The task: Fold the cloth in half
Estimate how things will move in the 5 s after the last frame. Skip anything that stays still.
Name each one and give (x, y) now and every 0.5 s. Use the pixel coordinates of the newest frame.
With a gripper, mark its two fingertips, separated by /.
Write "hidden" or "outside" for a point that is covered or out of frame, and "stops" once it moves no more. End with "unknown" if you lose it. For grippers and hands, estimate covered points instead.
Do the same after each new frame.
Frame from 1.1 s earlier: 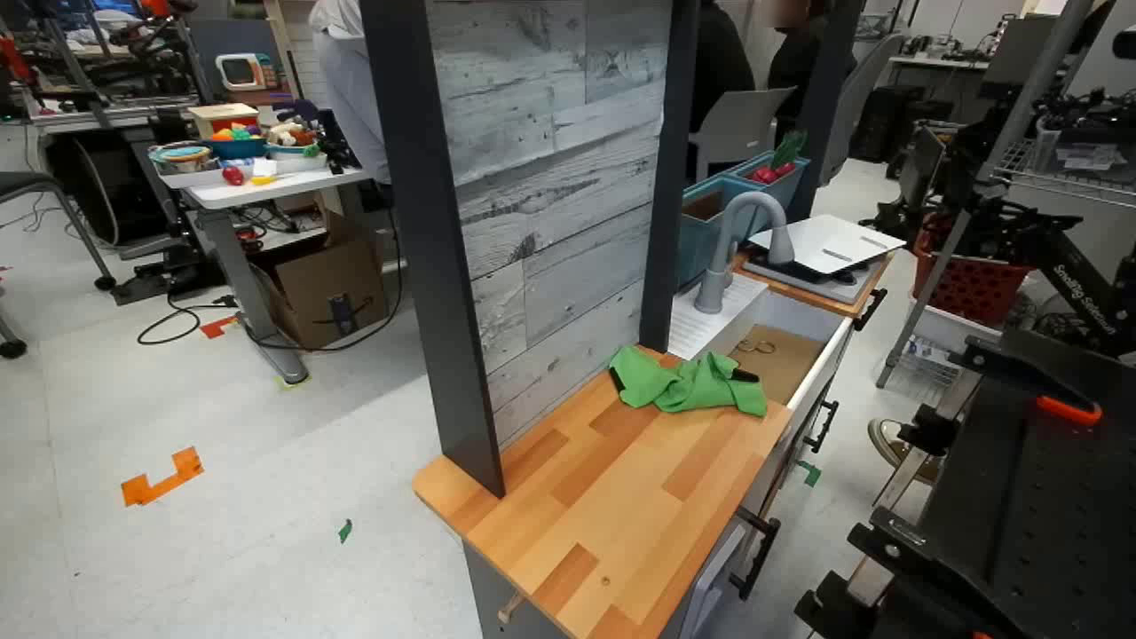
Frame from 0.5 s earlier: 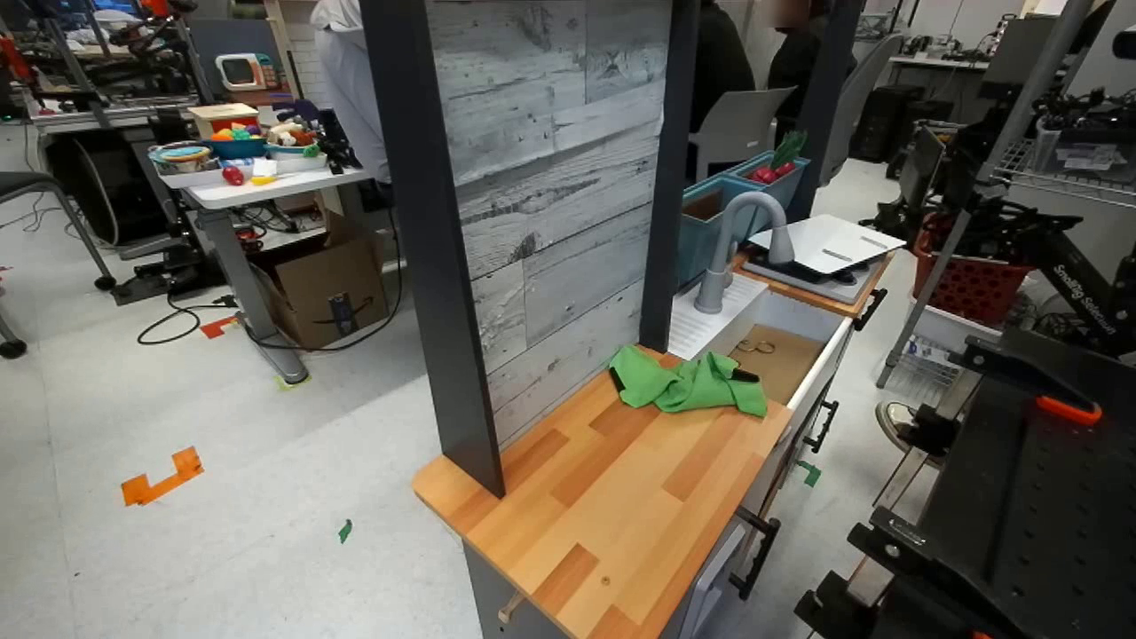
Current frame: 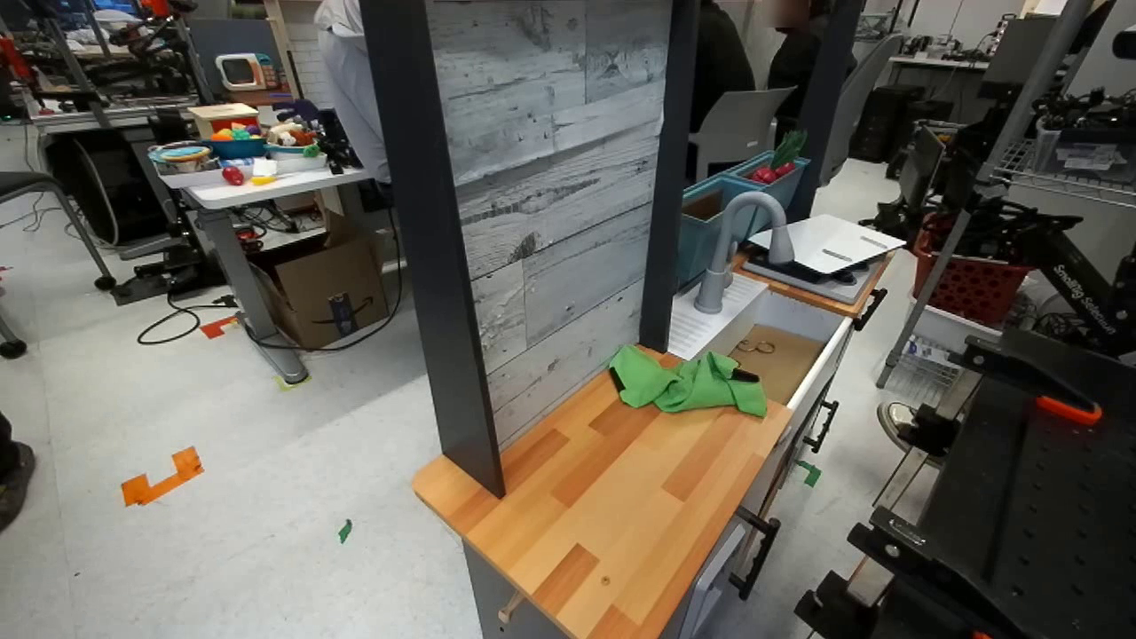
gripper: outside outside (862, 169)/(780, 177) (799, 210)/(725, 216) (803, 215)/(730, 224) (764, 272)/(697, 289) (709, 316)/(647, 336) (684, 352)/(627, 376) (651, 374)/(596, 398) (649, 380)/(596, 403) (638, 395)/(593, 417)

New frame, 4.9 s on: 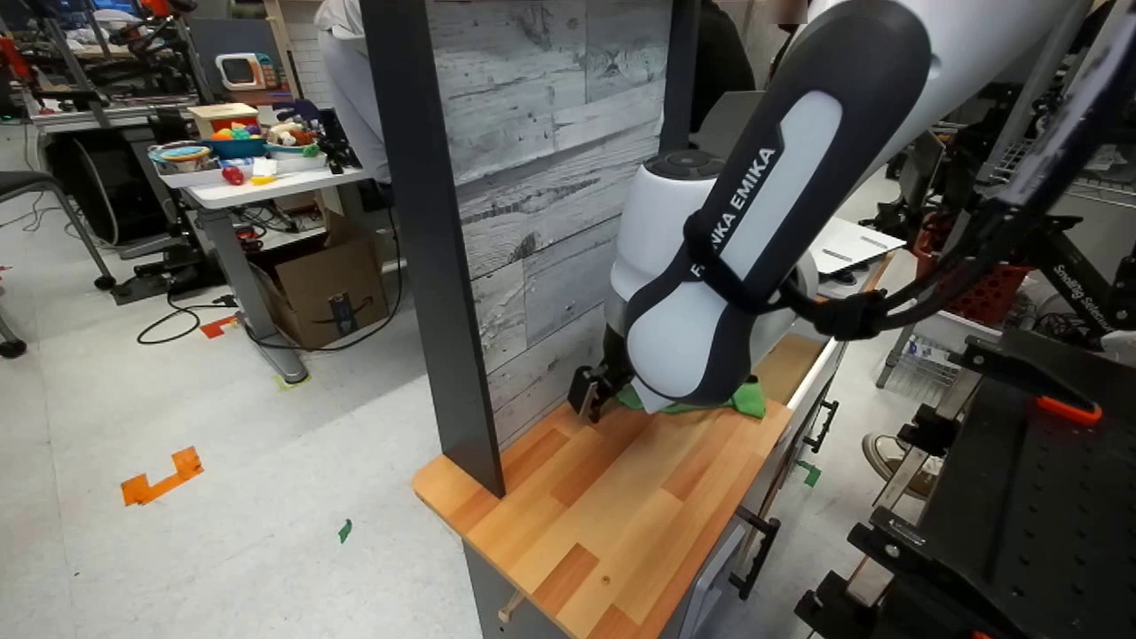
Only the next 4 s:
green cloth: (687, 385) (667, 395) (662, 396) (671, 395) (688, 358) (701, 360) (696, 382) (685, 390) (674, 389)
gripper: (642, 394)/(593, 418) (618, 400)/(598, 411) (611, 410)/(605, 413) (636, 370)/(630, 373) (682, 292)/(676, 294) (732, 305)/(726, 307) (737, 370)/(731, 373) (725, 399)/(716, 403) (734, 371)/(695, 387)

